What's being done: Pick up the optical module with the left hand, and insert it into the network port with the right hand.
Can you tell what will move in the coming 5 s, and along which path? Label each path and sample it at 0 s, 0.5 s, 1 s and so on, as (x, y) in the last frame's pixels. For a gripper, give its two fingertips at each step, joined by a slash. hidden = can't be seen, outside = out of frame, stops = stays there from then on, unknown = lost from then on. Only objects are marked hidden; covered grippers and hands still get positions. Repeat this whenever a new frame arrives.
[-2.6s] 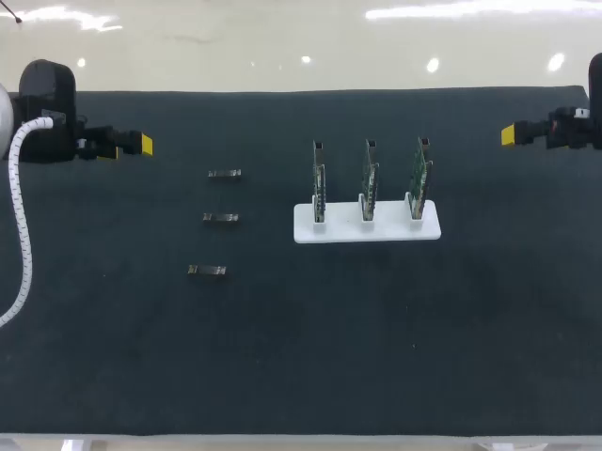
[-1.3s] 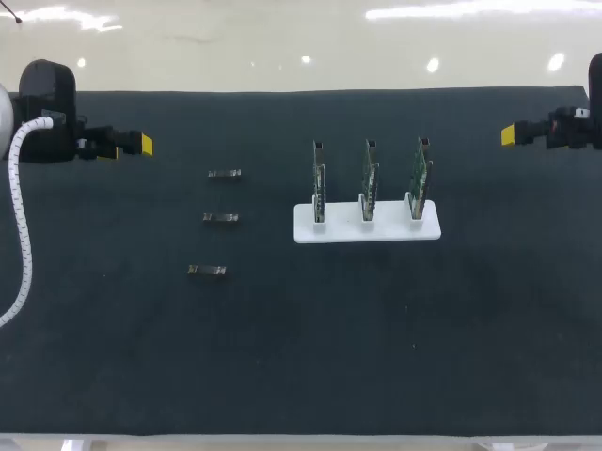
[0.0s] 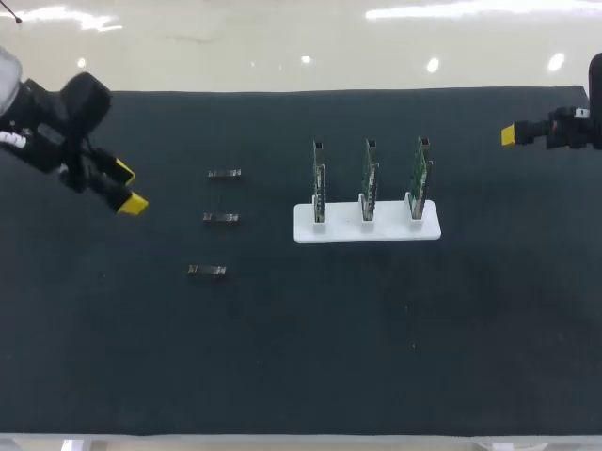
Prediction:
robot's left gripper: (127, 177)/(142, 212) (134, 187)/(126, 236) (141, 182)/(129, 230) (142, 182)/(130, 229) (142, 182)/(130, 229) (158, 176)/(137, 226) (184, 201)/(156, 247) (188, 219)/(170, 265) (197, 234)/(183, 275) (203, 245)/(188, 286) (198, 249)/(184, 292)
robot's right gripper: (507, 141)/(548, 144) (507, 141)/(548, 144) (479, 133)/(518, 117) (470, 144)/(494, 107) (487, 152)/(502, 119) stops

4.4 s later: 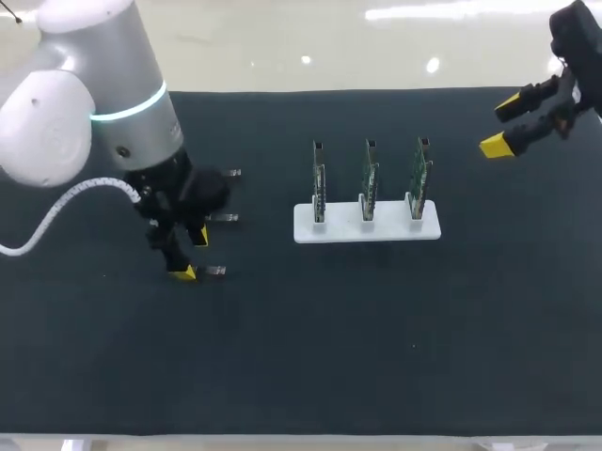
small metal optical module: (207, 270) (207, 270) (207, 270) (207, 269) (208, 268) (208, 262) (199, 228) (186, 187) (175, 178) (180, 168) (204, 133)
robot's left gripper: (203, 240)/(187, 281) (198, 249)/(184, 292) (198, 250)/(184, 292) (202, 252)/(189, 293) (198, 257)/(188, 287) (198, 258)/(192, 276) (186, 227)/(182, 245) (175, 187)/(171, 206) (163, 183)/(159, 202) (171, 178)/(166, 195) (200, 140)/(194, 158)

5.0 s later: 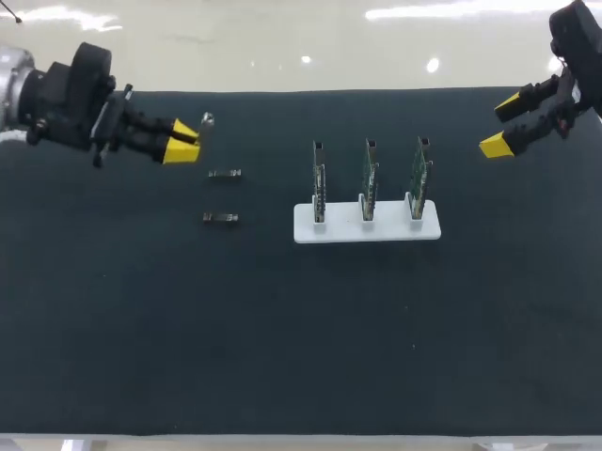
small metal optical module: (204, 133) (233, 98) (272, 79) (302, 72) (317, 72) stops
robot's left gripper: (200, 140)/(194, 158) (231, 107)/(230, 125) (270, 82)/(270, 100) (300, 83)/(300, 99) (315, 83)/(317, 98) stops
robot's right gripper: (487, 151)/(501, 118) (487, 151)/(501, 118) (487, 151)/(501, 118) (487, 151)/(501, 118) (487, 151)/(501, 118) (487, 151)/(501, 118) (448, 114)/(447, 72) (410, 81)/(403, 45) (371, 68)/(355, 33) (344, 64)/(329, 29) (336, 69)/(326, 35)

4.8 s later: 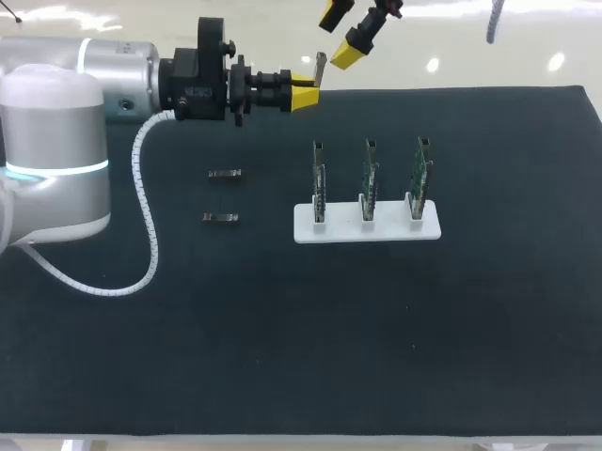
robot's right gripper: (338, 65)/(326, 31) (331, 73)/(325, 40) (321, 79)/(318, 45) (323, 73)/(321, 53) (321, 72)/(319, 57) (320, 72)/(319, 59) stops

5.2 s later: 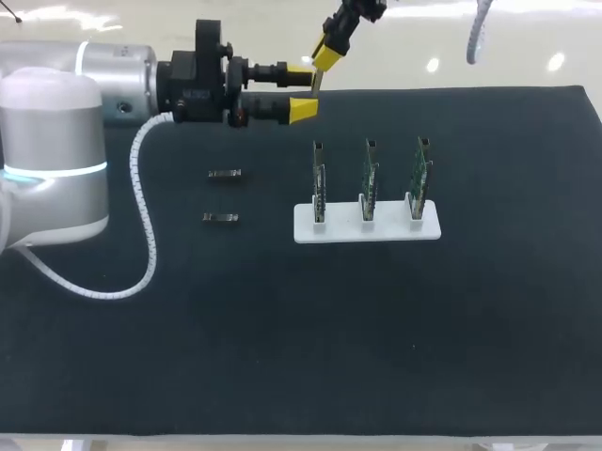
small metal optical module: (319, 76) (319, 76) (319, 76) (318, 79) (316, 92) (315, 107) (317, 120) (318, 127) stops
robot's left gripper: (310, 76)/(315, 111) (243, 107)/(248, 141) (190, 118)/(195, 155) (187, 113)/(190, 150) stops
robot's right gripper: (321, 67)/(320, 62) (320, 67)/(320, 62) (320, 67)/(320, 62) (320, 67)/(320, 62) (317, 77)/(317, 72) (316, 96)/(317, 91) (316, 110)/(317, 105) (317, 119)/(318, 114) stops

